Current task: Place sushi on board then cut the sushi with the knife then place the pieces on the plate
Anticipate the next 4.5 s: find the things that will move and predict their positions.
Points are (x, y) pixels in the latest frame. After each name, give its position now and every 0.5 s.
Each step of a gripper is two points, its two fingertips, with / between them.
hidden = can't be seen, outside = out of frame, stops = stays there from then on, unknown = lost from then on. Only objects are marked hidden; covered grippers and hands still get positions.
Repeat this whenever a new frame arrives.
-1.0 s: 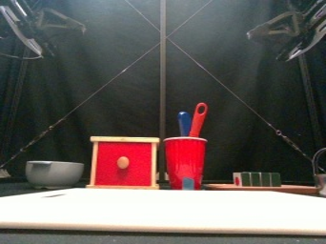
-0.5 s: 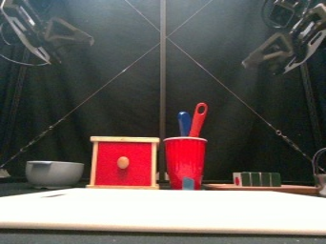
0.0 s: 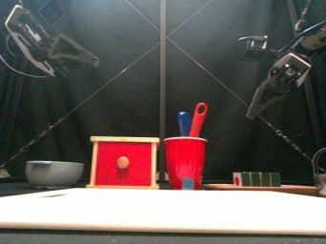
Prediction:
green toy sushi roll: (257, 179) (257, 179) (257, 179) (257, 179) (257, 168) (258, 154) (258, 141) (261, 130) (255, 128) (233, 131)
robot's left gripper: (87, 62)/(87, 62) (88, 69)/(88, 69) (88, 69)/(88, 69) (88, 69)/(88, 69) (88, 70)/(88, 69) (87, 71)/(87, 71) (86, 73)/(86, 73) (86, 73)/(86, 73) (86, 73)/(86, 73) (80, 79)/(80, 78)
robot's right gripper: (246, 116)/(245, 117) (245, 140)/(240, 141) (252, 169)/(243, 165) (256, 188)/(248, 183) (256, 184)/(251, 183) (251, 145)/(253, 154) (253, 136)/(257, 148) (254, 126)/(263, 138) (236, 122)/(255, 133) (194, 123)/(225, 134)

